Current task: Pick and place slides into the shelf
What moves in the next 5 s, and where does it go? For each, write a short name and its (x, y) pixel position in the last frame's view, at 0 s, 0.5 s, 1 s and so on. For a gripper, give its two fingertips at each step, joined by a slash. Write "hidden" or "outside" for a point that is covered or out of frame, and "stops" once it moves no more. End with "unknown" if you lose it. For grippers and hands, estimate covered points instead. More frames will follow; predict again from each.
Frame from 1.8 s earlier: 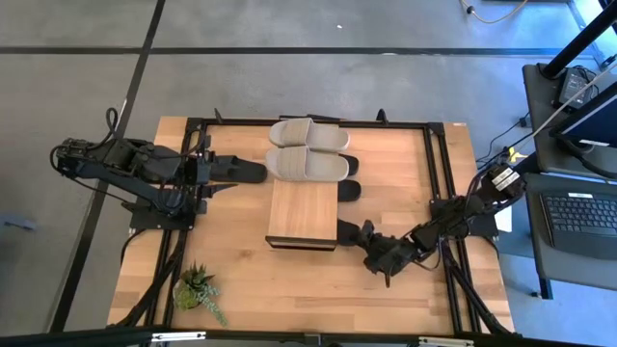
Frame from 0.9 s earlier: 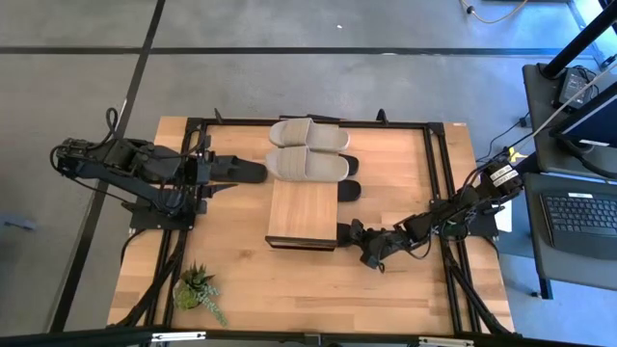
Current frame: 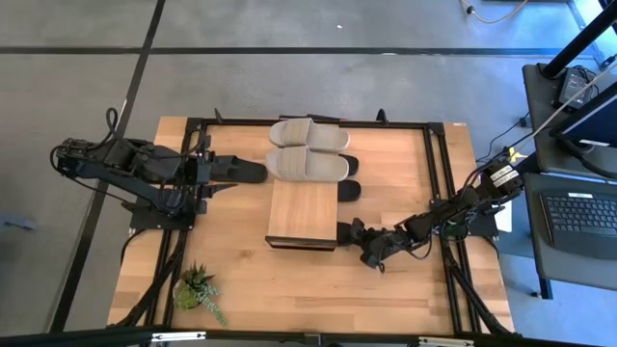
robot's left gripper: (239, 168)/(238, 183) (239, 169)/(238, 184) (239, 169)/(238, 184) (239, 169)/(238, 184) (239, 169)/(238, 184) (239, 169)/(238, 184) (239, 169)/(238, 184) (238, 169)/(237, 184) (238, 169)/(237, 184) (238, 170)/(237, 185) (254, 190)/(251, 205)
robot's right gripper: (349, 242)/(345, 239) (352, 245)/(344, 238) (356, 243)/(349, 237) (358, 244)/(352, 236) (364, 238)/(366, 224) (369, 211)/(373, 198) (366, 198)/(369, 185) (357, 200)/(360, 187) (355, 199)/(357, 187) (360, 201)/(363, 188) (346, 199)/(345, 186)

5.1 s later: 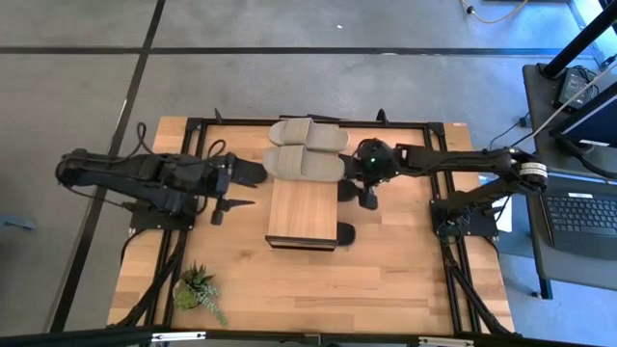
robot's left gripper: (257, 188)/(254, 202) (264, 194)/(259, 206) (260, 160)/(262, 169) (256, 150)/(260, 157) (243, 155)/(250, 159) (228, 153)/(237, 157) (225, 165)/(234, 171) (222, 166)/(231, 172) (222, 166)/(232, 172) (225, 168)/(229, 171) (227, 168)/(228, 168)
robot's right gripper: (346, 195)/(346, 181) (353, 183)/(353, 169) (354, 188)/(354, 174) (354, 186)/(355, 172) (353, 184)/(353, 170) (353, 184)/(353, 169) stops

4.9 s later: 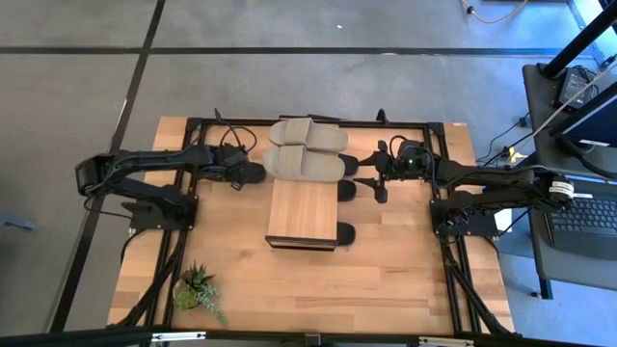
black slide sandal: (232, 171) (233, 161) (229, 142) (240, 129) (264, 129) (289, 135) (299, 137) (300, 139) (303, 147) (303, 147) (310, 143)
robot's left gripper: (227, 169)/(227, 169) (226, 153)/(226, 153) (214, 131)/(214, 131) (222, 120)/(222, 120) (251, 116)/(251, 116) (279, 118)/(279, 118) (285, 121)/(285, 121) (285, 122)/(285, 122) (289, 128)/(289, 128) (288, 127)/(290, 130) (286, 122)/(291, 133)
robot's right gripper: (353, 179)/(354, 165) (353, 179)/(354, 165) (353, 179)/(354, 165) (351, 176)/(352, 162) (347, 170)/(348, 153) (337, 172)/(336, 155) (316, 170)/(314, 155) (312, 174)/(311, 159) (311, 170)/(310, 156) (311, 166)/(311, 162) (313, 163)/(313, 158)

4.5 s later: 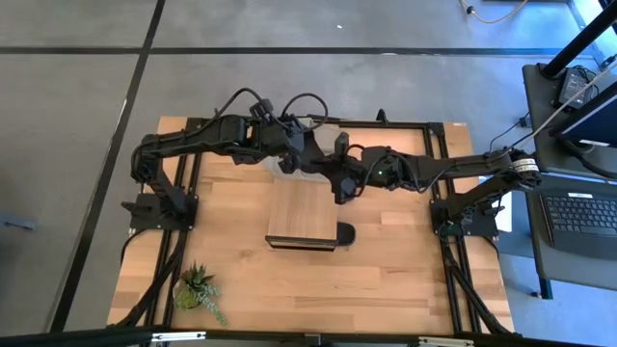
black slide sandal: (303, 147) (310, 143) (333, 154) (365, 174) (397, 194) (395, 225) (384, 237) (386, 240) (387, 242) (385, 242) (384, 238)
robot's left gripper: (288, 127)/(290, 130) (286, 122)/(291, 133) (265, 107)/(274, 120) (250, 122)/(258, 133) stops
robot's right gripper: (311, 166)/(311, 162) (313, 163)/(313, 158) (342, 168)/(343, 163) (375, 178)/(376, 174) (396, 199)/(396, 195) (388, 234)/(387, 230) (388, 249)/(387, 245) (395, 259)/(392, 251) (398, 264)/(396, 256) (397, 266)/(394, 258) (402, 260)/(398, 253)

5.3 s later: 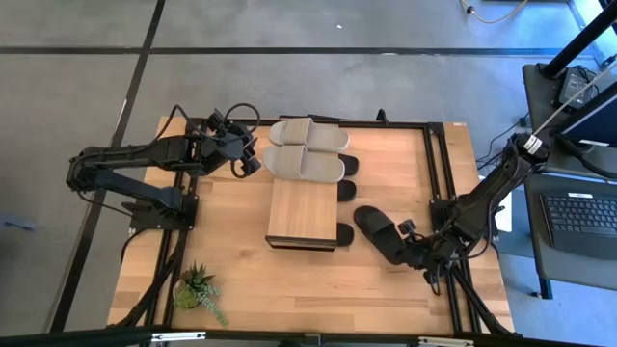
robot's left gripper: (248, 126)/(256, 137) (248, 126)/(256, 137) (248, 126)/(256, 137) (248, 126)/(256, 137) (248, 126)/(256, 137) (248, 126)/(256, 137) (248, 126)/(256, 137) (248, 126)/(257, 137) (247, 127)/(256, 137) (236, 132)/(246, 141) (232, 133)/(241, 143)
robot's right gripper: (401, 260)/(397, 253) (400, 255)/(397, 247) (397, 256)/(394, 249) (393, 258)/(391, 250) (398, 268)/(393, 255) (404, 279)/(403, 266) (402, 268)/(406, 257) (403, 255)/(410, 245) (403, 249)/(410, 239) (403, 244)/(410, 234) (402, 227)/(408, 217)

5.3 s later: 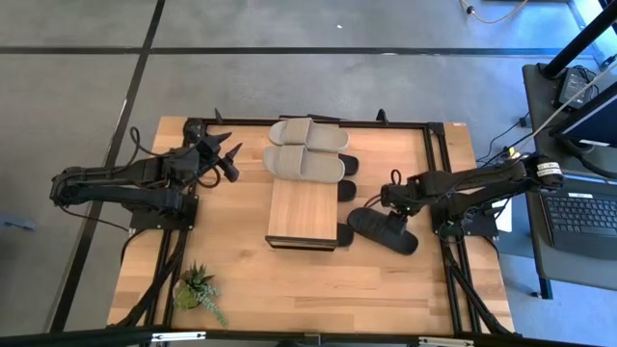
robot's left gripper: (232, 134)/(241, 143) (232, 135)/(241, 144) (232, 135)/(241, 144) (247, 167)/(251, 178) (258, 192)/(261, 204) (261, 207)/(261, 218) (262, 212)/(262, 223) (267, 217)/(267, 228) (275, 219)/(274, 230) stops
robot's right gripper: (394, 220)/(400, 210) (384, 216)/(390, 206) (379, 211)/(385, 201) stops

